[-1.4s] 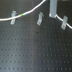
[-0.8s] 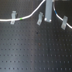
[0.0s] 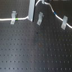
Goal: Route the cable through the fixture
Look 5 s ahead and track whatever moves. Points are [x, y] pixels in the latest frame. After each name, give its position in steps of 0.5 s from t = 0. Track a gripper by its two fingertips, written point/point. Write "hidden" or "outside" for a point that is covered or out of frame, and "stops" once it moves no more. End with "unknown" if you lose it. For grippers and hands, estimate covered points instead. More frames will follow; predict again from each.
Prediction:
white cable with colored bands: [36, 5] [37, 6] [37, 6] [37, 7] [37, 9] [37, 9] [36, 9] [36, 9] [36, 9] [37, 10] [37, 10]
robot gripper: [43, 4]/[44, 3] [43, 6]/[44, 6] [42, 9]/[43, 8] [41, 11]/[42, 10] [39, 13]/[40, 12] [38, 13]/[39, 12] [37, 13]/[39, 12] [37, 12]/[39, 12] [37, 12]/[39, 12] [38, 13]/[40, 13] [38, 14]/[39, 13]

